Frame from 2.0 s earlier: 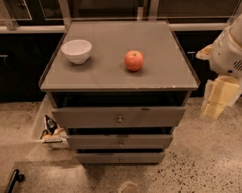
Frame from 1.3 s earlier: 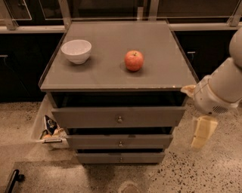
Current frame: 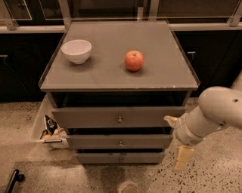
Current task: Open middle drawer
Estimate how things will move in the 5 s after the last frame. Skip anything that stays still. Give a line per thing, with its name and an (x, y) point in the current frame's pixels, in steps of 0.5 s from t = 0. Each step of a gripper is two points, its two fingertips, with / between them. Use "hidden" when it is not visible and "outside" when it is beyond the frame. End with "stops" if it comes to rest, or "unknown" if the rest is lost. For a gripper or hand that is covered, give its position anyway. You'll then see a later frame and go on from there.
robot gripper: (164, 118)/(178, 170) (158, 126)/(169, 175) (151, 135)/(161, 179) (153, 132)/(161, 176) (154, 130)/(161, 173) (155, 128)/(161, 170) (154, 128)/(161, 167) (154, 127)/(161, 165) (153, 127)/(159, 163) (152, 127)/(157, 162) (150, 127)/(155, 162)

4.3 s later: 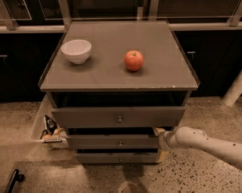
robot gripper: (152, 127)/(158, 162) (150, 127)/(156, 162) (149, 127)/(154, 161) (147, 127)/(151, 157) (146, 131)/(147, 149) (147, 133)/(147, 147) (148, 135)/(148, 148) (148, 135)/(148, 148) (148, 135)/(148, 148) (149, 135)/(150, 152) (149, 137)/(150, 150)

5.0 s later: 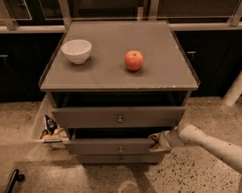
gray drawer with metal knob: (119, 142) (119, 142) (119, 142) (119, 143) (119, 143) (119, 144) (119, 145) (119, 145) (119, 146) (119, 147) (119, 150)
robot gripper: (149, 137)/(150, 150) (149, 138)/(150, 152) (149, 138)/(150, 152) (150, 138)/(150, 153) (150, 137)/(152, 158) (151, 138)/(153, 160) (152, 142)/(152, 156) (152, 142)/(152, 156) (152, 144)/(153, 157) (153, 147)/(154, 161) (155, 153)/(157, 168)

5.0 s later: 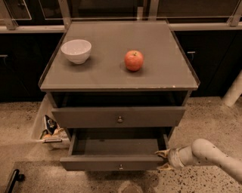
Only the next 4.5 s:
gray drawer with metal knob: (119, 150) (119, 151) (119, 153) (119, 152) (119, 152) (119, 154) stops
robot gripper: (155, 153)/(157, 168) (156, 155)/(158, 169) (157, 158)/(158, 173) (156, 157)/(159, 173) (155, 157)/(161, 177) (157, 161)/(161, 177) (158, 162)/(160, 176) (158, 162)/(160, 176) (157, 162)/(162, 181) (157, 162)/(165, 185)

